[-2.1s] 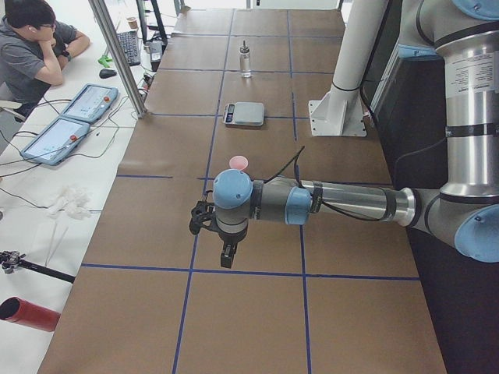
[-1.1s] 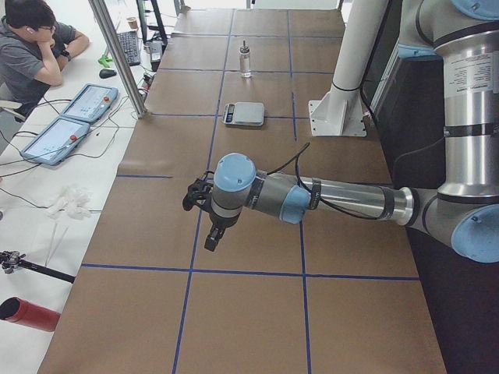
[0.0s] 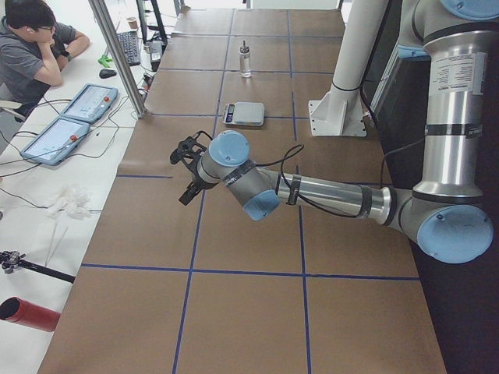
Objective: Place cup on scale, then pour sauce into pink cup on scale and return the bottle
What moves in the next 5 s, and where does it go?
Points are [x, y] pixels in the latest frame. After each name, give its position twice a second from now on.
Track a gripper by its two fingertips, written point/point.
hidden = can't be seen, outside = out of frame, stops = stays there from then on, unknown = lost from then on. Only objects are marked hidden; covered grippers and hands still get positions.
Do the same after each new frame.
pink cup: hidden hidden hidden [239, 167] [239, 166] [238, 159] [238, 136] [238, 114] [239, 107] stops
left gripper: [182, 204]/[189, 195] [202, 195]/[206, 186] [221, 185]/[224, 177] [240, 176]/[241, 168] [241, 173]/[242, 168] [241, 165]/[241, 160] [240, 141]/[240, 136] [239, 117]/[240, 112] [239, 109]/[240, 105] [238, 107]/[239, 102] [236, 108]/[237, 102]

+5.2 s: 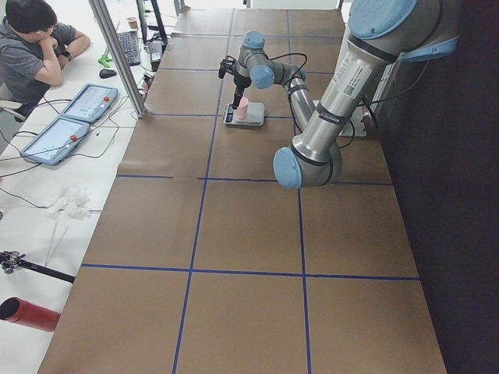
left gripper: [235, 108]/[236, 101] [196, 158]/[202, 150] [160, 206]/[170, 197] [166, 241]/[176, 232] [172, 276]/[181, 266] [179, 280]/[187, 270] [186, 280]/[192, 270] [189, 281]/[195, 270] stops
right gripper: outside outside [244, 11]/[246, 8] [254, 28]/[255, 24] [263, 44]/[265, 39] [260, 54]/[260, 47] [255, 63]/[254, 54] [251, 65]/[249, 56] [248, 65]/[245, 55] [245, 65]/[242, 55] [243, 65]/[241, 56]

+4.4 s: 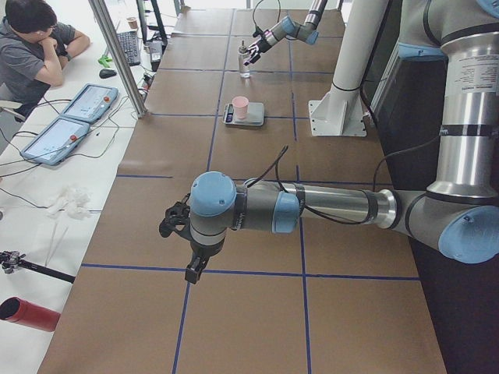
clear glass sauce bottle: [244, 62] [244, 62] [244, 61] [243, 60] [239, 59] [237, 66] [237, 70] [237, 72] [237, 74] [235, 75] [233, 77]
left gripper: [190, 282]/[196, 271] [191, 283]/[197, 272] [192, 284]/[198, 273] [192, 284]/[198, 273] [193, 282]/[199, 271] [199, 278]/[205, 267] [203, 278]/[208, 267] [206, 281]/[211, 270] stops
right gripper: [245, 65]/[242, 55] [243, 65]/[241, 56] [242, 65]/[241, 57] [239, 63]/[239, 57] [236, 63]/[235, 56] [234, 72]/[233, 63] [234, 77]/[233, 67] [234, 79]/[233, 69] [234, 81]/[233, 70] [233, 81]/[231, 70] [232, 80]/[229, 70]

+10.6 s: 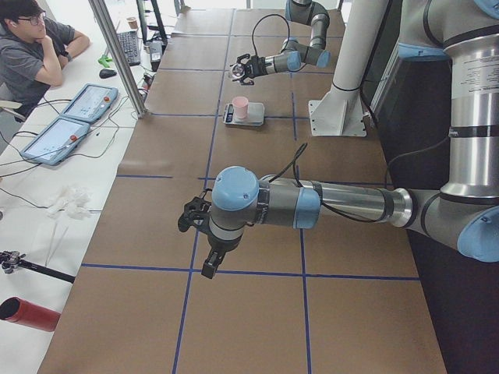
clear glass sauce bottle: [237, 72] [239, 66] [242, 62] [244, 61] stops
right gripper: [233, 79]/[232, 68] [236, 73]/[234, 63] [239, 66]/[237, 58] [241, 66]/[239, 57] [242, 65]/[242, 57] [244, 65]/[243, 58] [244, 67]/[243, 59] [244, 67]/[243, 58] [247, 69]/[246, 58] [253, 71]/[252, 60] [251, 61]/[249, 51]

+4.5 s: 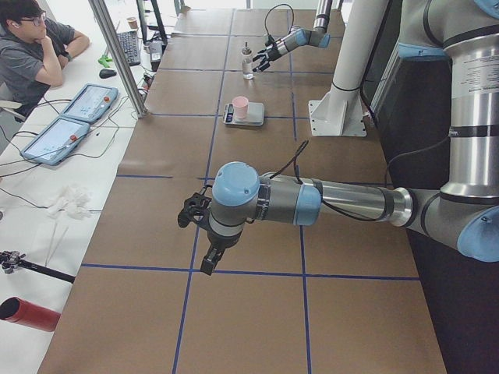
left gripper: [205, 273]/[211, 263] [206, 274]/[211, 263] [206, 274]/[212, 263] [207, 274]/[212, 263] [214, 279]/[219, 268] [222, 283]/[226, 272] [225, 282]/[229, 271] [225, 279]/[228, 268] [225, 277]/[228, 266] [226, 274]/[229, 263] [226, 266]/[229, 256]
right gripper: [253, 71]/[253, 60] [251, 61]/[248, 50] [248, 50]/[244, 39] [245, 40]/[240, 29] [247, 26]/[245, 18] [250, 12]/[250, 7] [255, 13]/[255, 8] [255, 13]/[256, 9] [255, 10]/[256, 5] stops

